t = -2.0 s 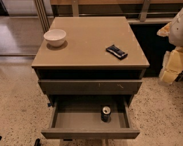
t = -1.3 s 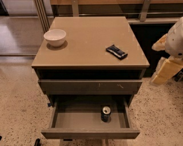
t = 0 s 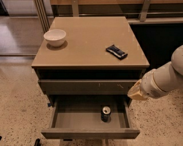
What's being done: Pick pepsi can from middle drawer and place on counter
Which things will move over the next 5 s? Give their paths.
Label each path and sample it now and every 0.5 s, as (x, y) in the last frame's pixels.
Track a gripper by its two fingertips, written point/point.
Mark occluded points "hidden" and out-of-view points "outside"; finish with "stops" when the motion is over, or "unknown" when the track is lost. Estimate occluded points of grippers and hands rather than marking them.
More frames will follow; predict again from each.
robot gripper: (128, 95)/(134, 98) (125, 99)/(131, 101) (119, 106)/(124, 108) (115, 112)/(119, 113) (115, 113)/(119, 113) (114, 117)/(117, 111) (110, 123)/(116, 107) (106, 122)/(113, 108) (103, 123)/(110, 106) (101, 122)/(108, 107) (101, 119)/(106, 109)

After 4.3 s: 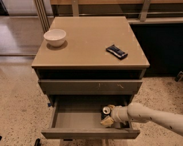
blue pepsi can: (106, 114) (105, 116) (103, 114) (102, 109) (102, 105) (102, 96) (103, 87) (105, 77) (106, 71) (105, 66) (102, 56)
robot gripper: (101, 123)/(108, 106) (101, 120)/(106, 108) (101, 116)/(105, 106) (99, 112)/(105, 101) (98, 108)/(104, 96) (99, 99)/(105, 87) (100, 90)/(106, 78) (101, 79)/(107, 66) (102, 73)/(109, 60) (101, 68)/(108, 55) (98, 58)/(104, 46)

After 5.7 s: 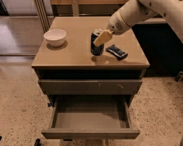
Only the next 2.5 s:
blue pepsi can: (98, 42) (95, 44) (93, 45) stops
robot gripper: (94, 44)/(99, 34) (92, 45)/(98, 35) (90, 46)/(96, 36) stops

